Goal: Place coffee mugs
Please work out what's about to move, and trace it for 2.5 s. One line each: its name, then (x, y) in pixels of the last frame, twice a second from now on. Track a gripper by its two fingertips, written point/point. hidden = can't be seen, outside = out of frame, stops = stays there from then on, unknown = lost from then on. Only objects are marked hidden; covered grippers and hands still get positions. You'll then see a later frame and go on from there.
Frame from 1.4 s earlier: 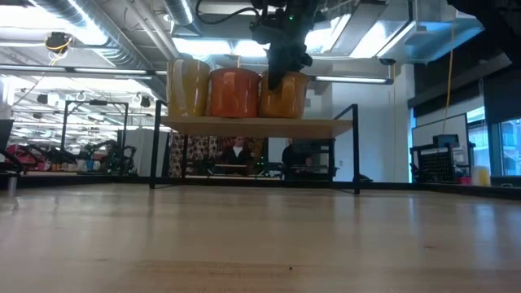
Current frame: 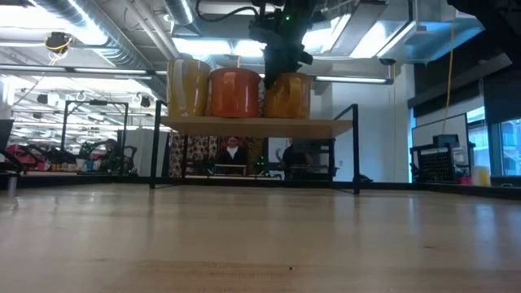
robot's left gripper: outside outside outside (141, 6)/(141, 6) (150, 41)/(150, 41) (144, 62)/(144, 62)
robot's right gripper: (267, 89)/(274, 91) (260, 39)/(266, 45) outside outside (400, 31)/(399, 32) (428, 36)/(428, 37)

